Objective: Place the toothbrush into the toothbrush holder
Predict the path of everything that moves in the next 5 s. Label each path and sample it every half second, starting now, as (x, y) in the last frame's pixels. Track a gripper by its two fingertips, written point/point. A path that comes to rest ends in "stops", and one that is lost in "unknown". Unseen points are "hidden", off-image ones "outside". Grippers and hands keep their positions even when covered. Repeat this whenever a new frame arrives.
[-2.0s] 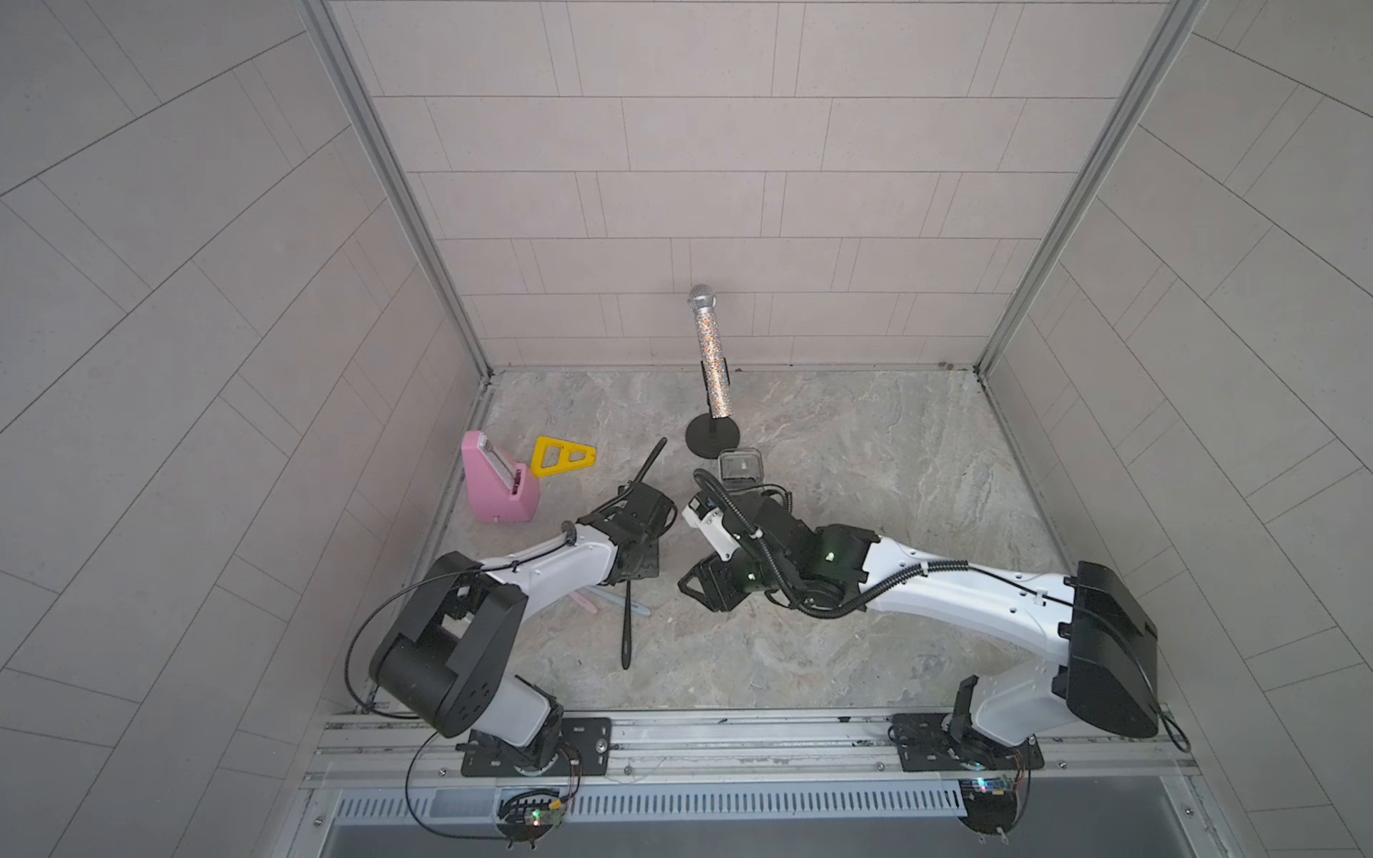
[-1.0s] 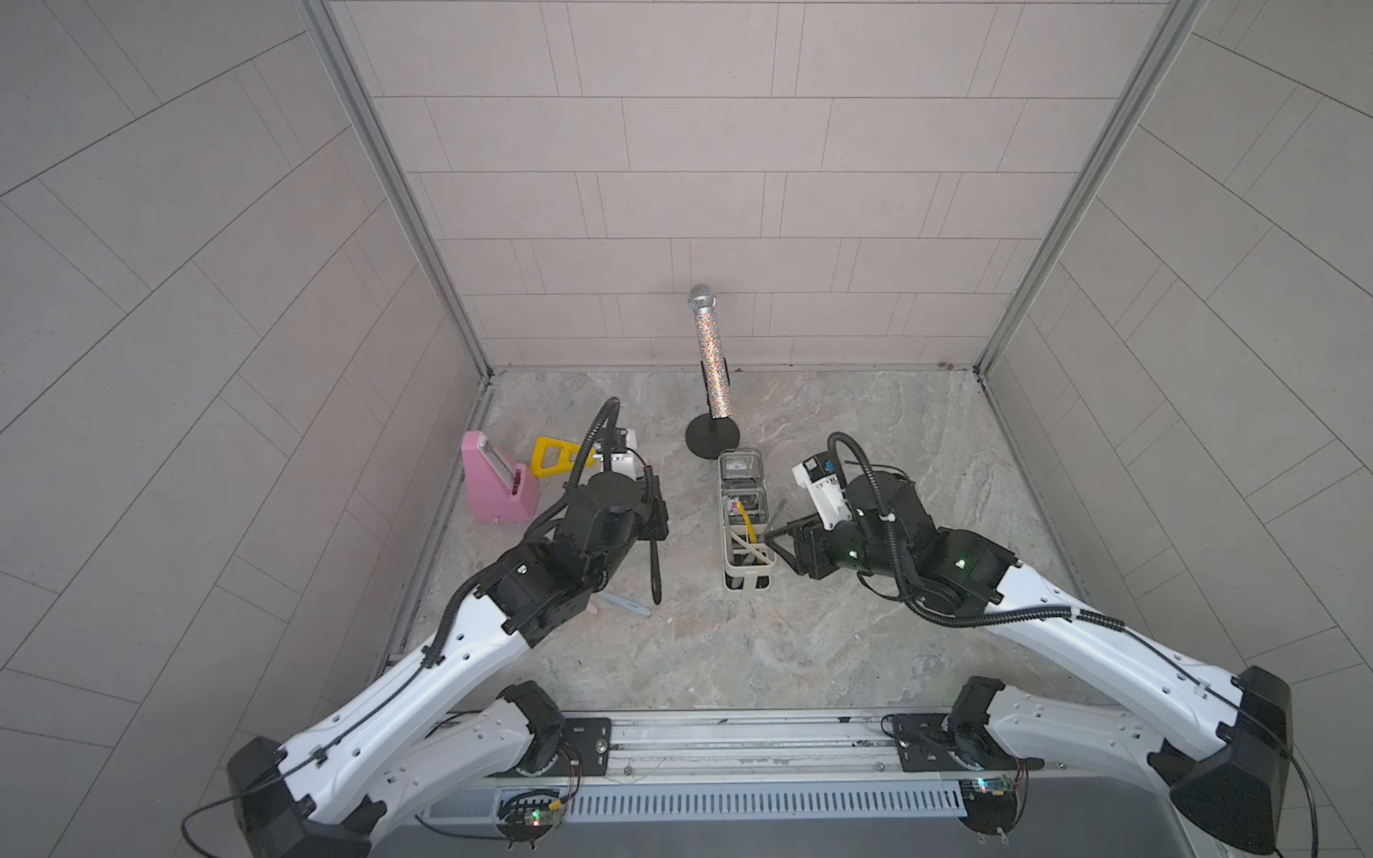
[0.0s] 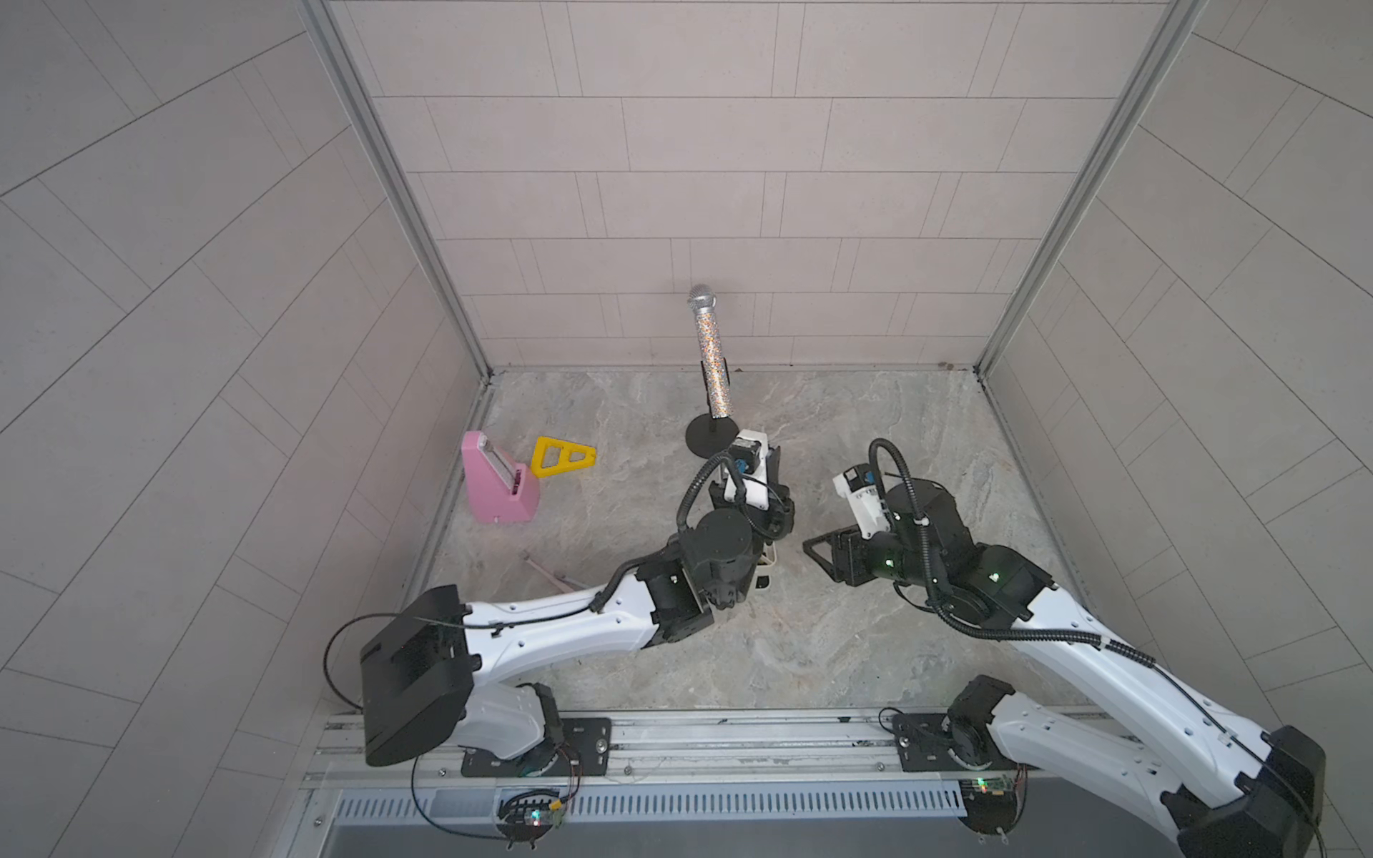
black toothbrush: (772, 493) (771, 500) (765, 509) (758, 518) (753, 528) (751, 534) (749, 538) (748, 539) (747, 540) hidden hidden
left gripper: (783, 511)/(770, 511) (781, 519)/(768, 519) (774, 525)/(762, 525) (767, 531)/(756, 531) (761, 539)/(751, 539) (759, 545)/(749, 545) (757, 547)/(747, 547) (757, 547)/(745, 547) (757, 547)/(743, 547) (765, 538)/(705, 534) (753, 518)/(688, 521)

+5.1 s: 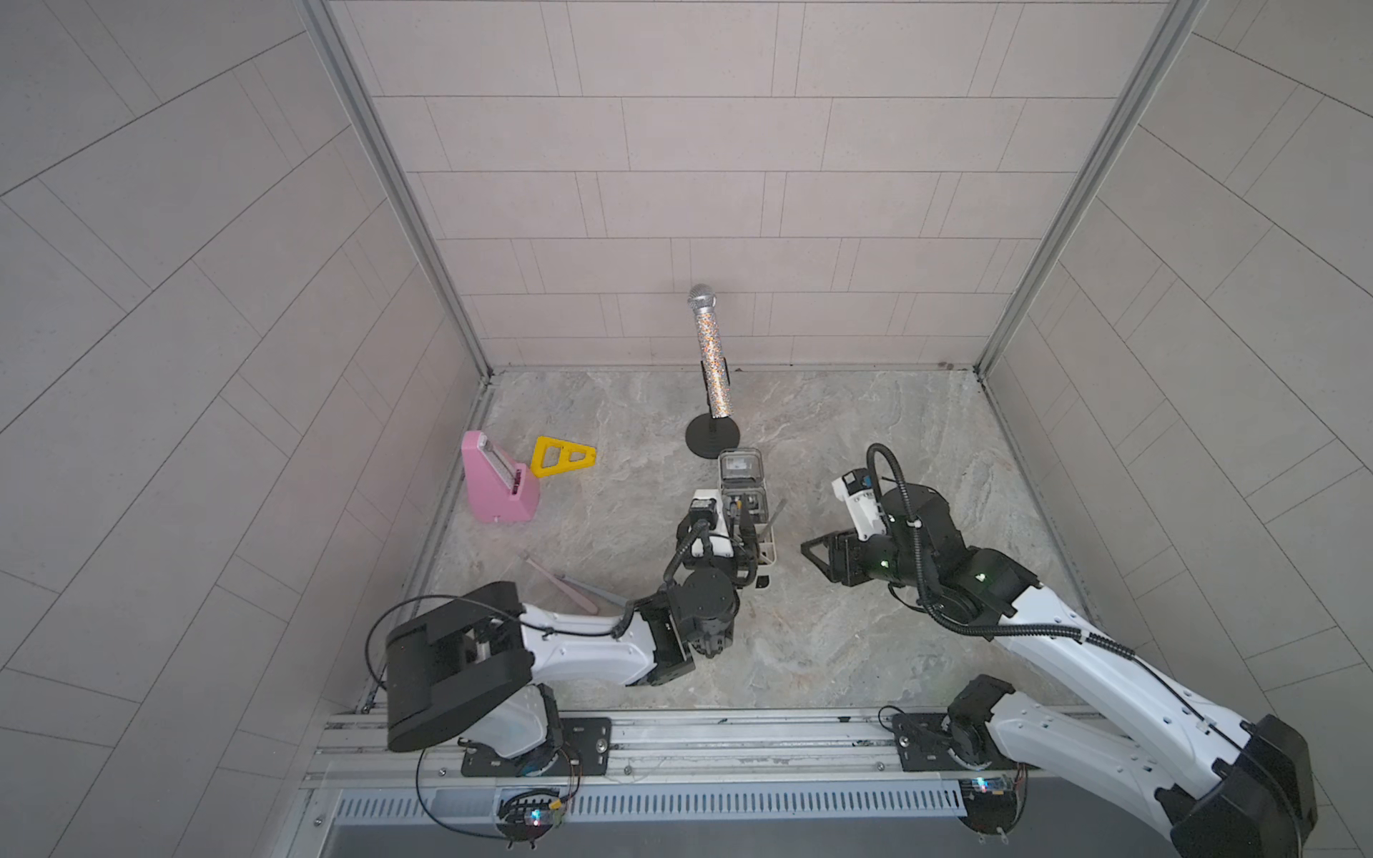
light blue toothbrush: (611, 598) (611, 598) (611, 598) (609, 596) (606, 593) (610, 588) (618, 580) (624, 571) (613, 584) stops
left gripper: (751, 515)/(686, 519) (659, 485)/(614, 498) (583, 524)/(552, 512) (569, 550)/(540, 527) (565, 557)/(536, 533) (568, 558)/(538, 534) (578, 550)/(549, 529) (594, 538)/(566, 521) (606, 536)/(579, 520) (603, 547)/(579, 536) (594, 558)/(584, 556)
right gripper: (800, 549)/(802, 543) (798, 547)/(800, 541) (682, 601)/(685, 592) (625, 617)/(631, 604) (617, 608)/(624, 598) (626, 602)/(631, 596) (635, 597)/(640, 591) (641, 592)/(648, 586) (634, 610)/(641, 601) stops

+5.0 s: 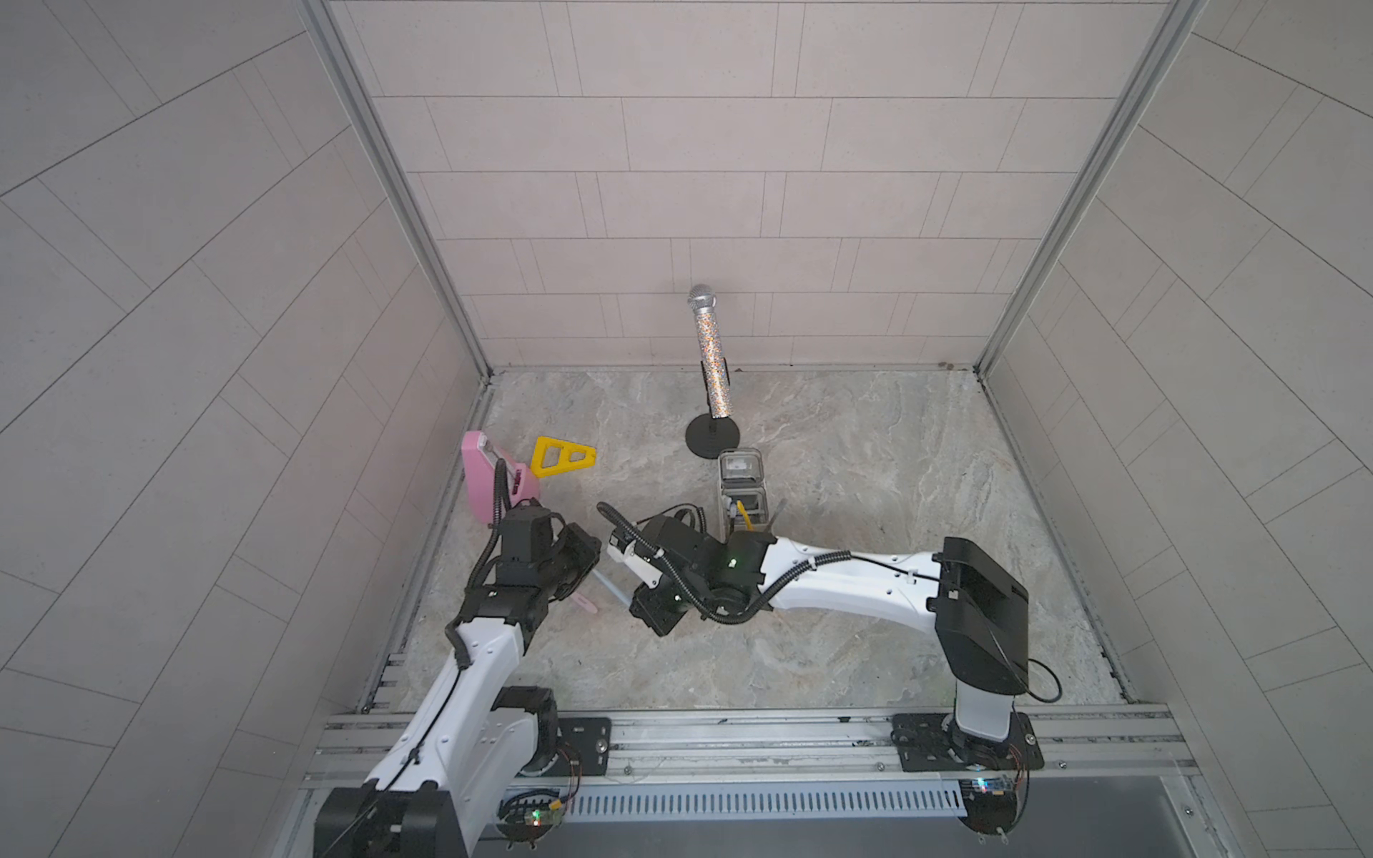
light blue toothbrush: (609, 588) (609, 583) (659, 566) (710, 553) (714, 555) (716, 562) (718, 565) (717, 556) (717, 546) stops
left gripper: (594, 558)/(584, 556) (596, 551)/(588, 556) (661, 536)/(650, 538) (719, 538)/(706, 538) (722, 531)/(708, 529) (726, 526)/(711, 523) (730, 524)/(714, 516) (731, 516)/(710, 495) (728, 525)/(706, 507) (730, 532)/(709, 521) (730, 535)/(714, 528)
right gripper: (631, 613)/(641, 596) (650, 603)/(661, 583) (740, 538)/(753, 521) (762, 536)/(783, 517) (731, 574)/(744, 547) (710, 595)/(726, 571) (706, 599)/(716, 585) (706, 590)/(712, 582) (707, 578)/(713, 569) (711, 573)/(715, 562) (712, 576)/(721, 559)

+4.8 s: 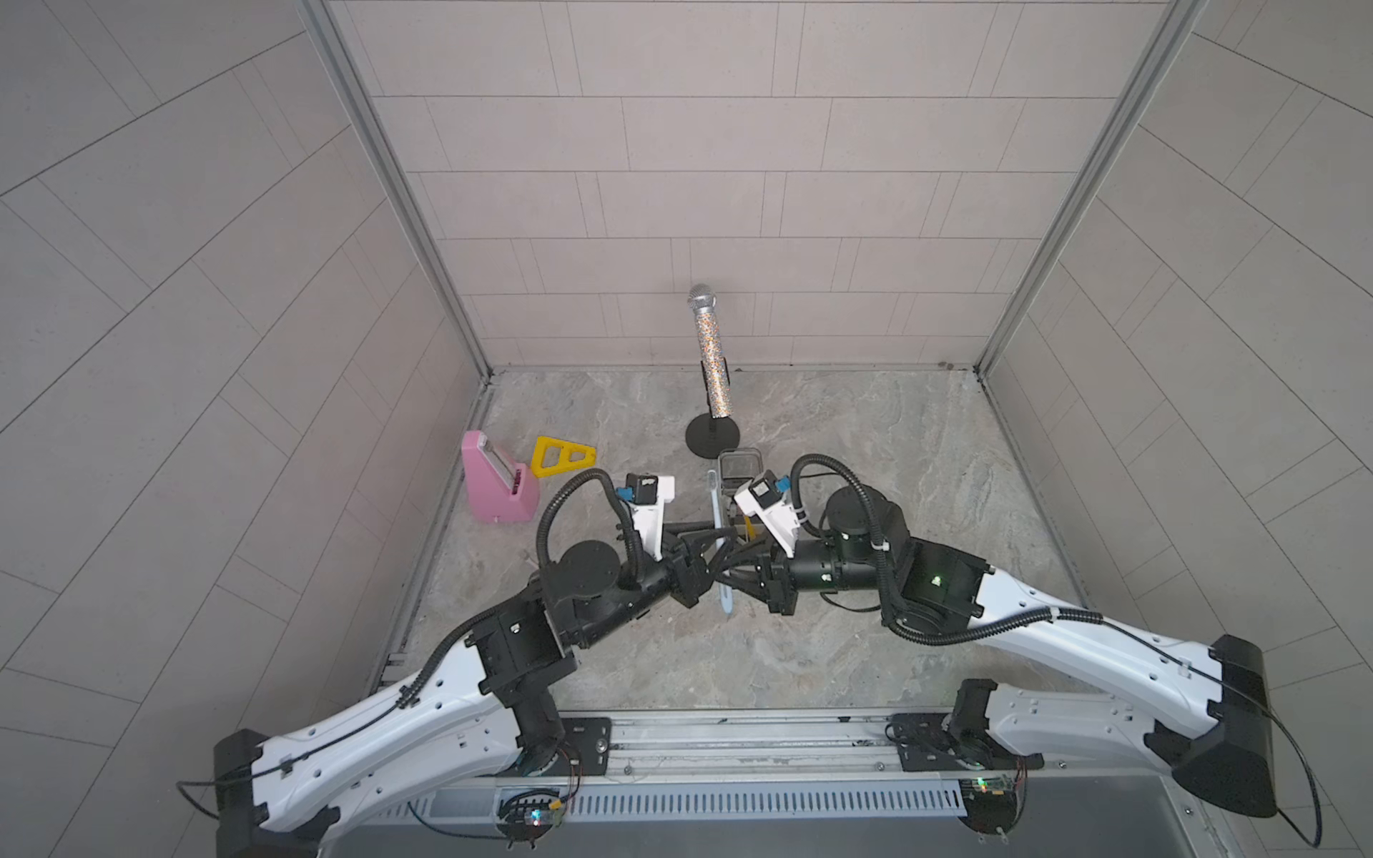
light blue toothbrush: (721, 543) (719, 545) (719, 545) (724, 549) (730, 553) (734, 556) (755, 547) (766, 528) (753, 511) (755, 514) (752, 524)
left gripper: (732, 534)/(712, 526) (727, 536)/(717, 532) (727, 541)/(717, 534) (736, 544)/(727, 537) (745, 548)/(734, 540) (749, 553)/(736, 543) (736, 549)/(712, 536) (693, 538)/(665, 530) stops
right gripper: (712, 575)/(719, 562) (712, 577)/(725, 556) (734, 571)/(738, 549) (726, 516)/(746, 493) (709, 510)/(721, 493) (708, 508)/(714, 502) (729, 511)/(736, 504) (749, 480)/(755, 474) (742, 461)/(751, 457) (745, 467)/(754, 463) (747, 483)/(755, 477)

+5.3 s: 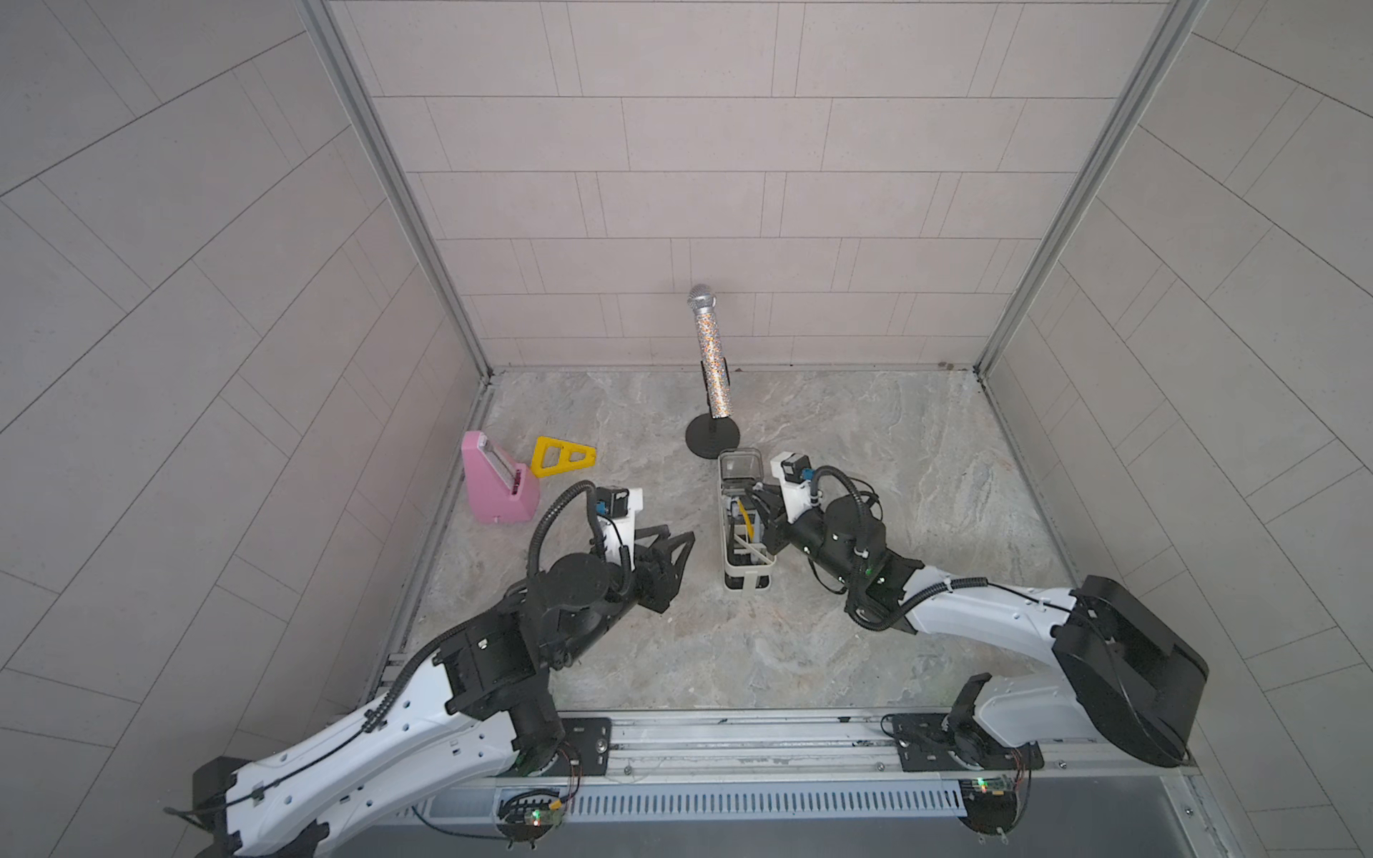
pink toothbrush: hidden hidden hidden (562, 586) (562, 586) (563, 585) (583, 572) (614, 575) (633, 588) stops
left gripper: (695, 536)/(667, 528) (693, 535)/(663, 527) (650, 546)/(626, 526) (587, 564)/(566, 532) (579, 565)/(549, 542) (569, 580)/(547, 563) (584, 569)/(575, 566) (618, 573)/(608, 574) (638, 583)/(620, 587) (640, 577)/(611, 583) (640, 570)/(611, 575)
right gripper: (747, 495)/(755, 489) (740, 498)/(757, 485) (752, 490)/(780, 469) (780, 489)/(809, 468) (802, 513)/(828, 490) (800, 523)/(826, 500) stops

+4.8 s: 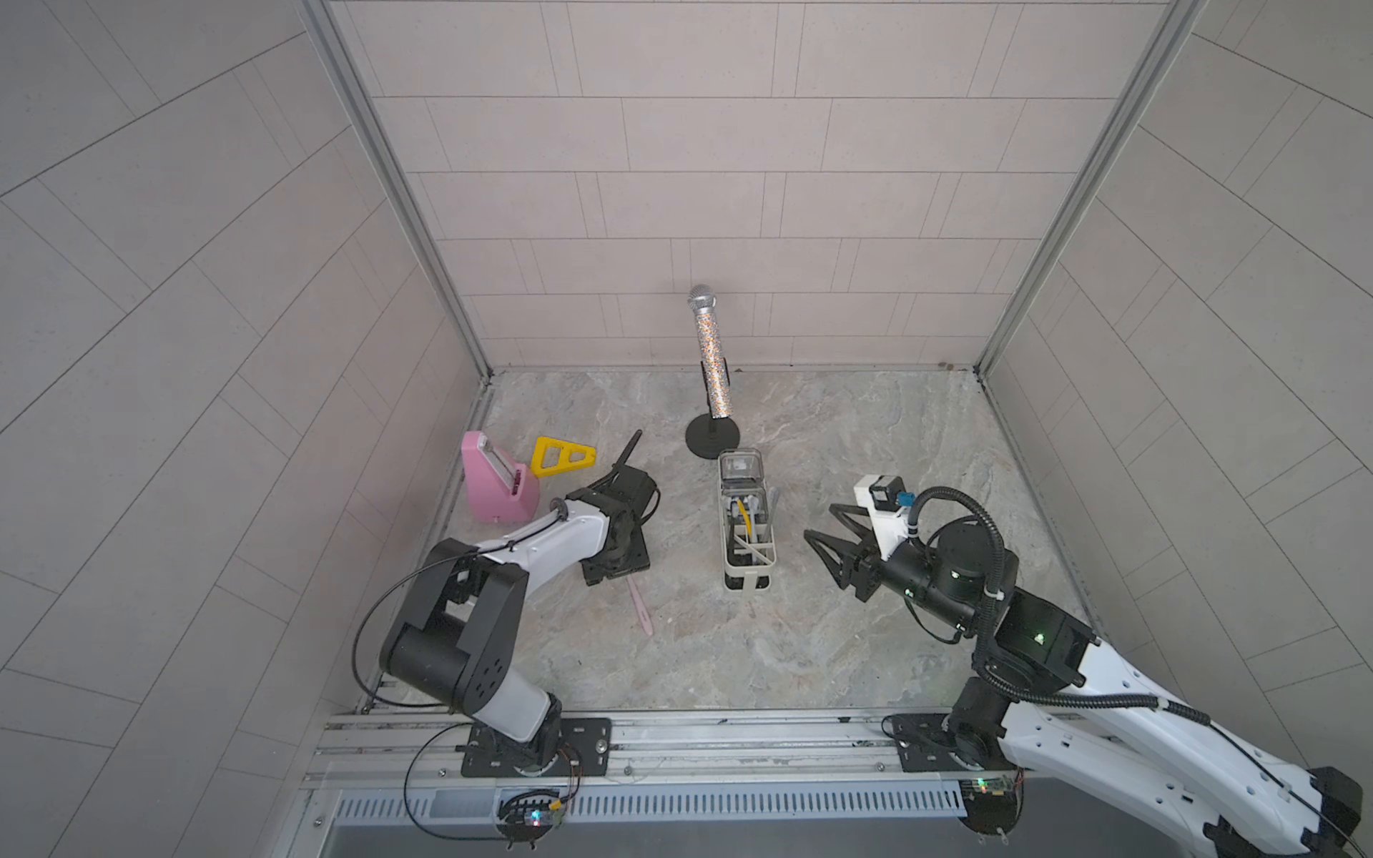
pink toothbrush: (633, 590) (633, 590) (635, 586) (650, 569) (654, 556) (664, 547) (669, 542) (667, 535) stops
left gripper: (641, 571)/(607, 577) (639, 568)/(616, 573) (639, 564)/(629, 566) (655, 547)/(644, 549) (657, 533)/(648, 537) (664, 519)/(657, 517) (669, 515)/(663, 508) (666, 518)/(663, 505) (672, 526)/(670, 511) (690, 532)/(689, 519) (684, 532)/(686, 519)
right gripper: (804, 532)/(830, 506) (804, 532)/(830, 506) (802, 532)/(828, 506) (792, 547)/(815, 521) (745, 581)/(762, 549) (695, 589)/(711, 558) (667, 586)/(684, 560) (665, 575)/(671, 564) stops

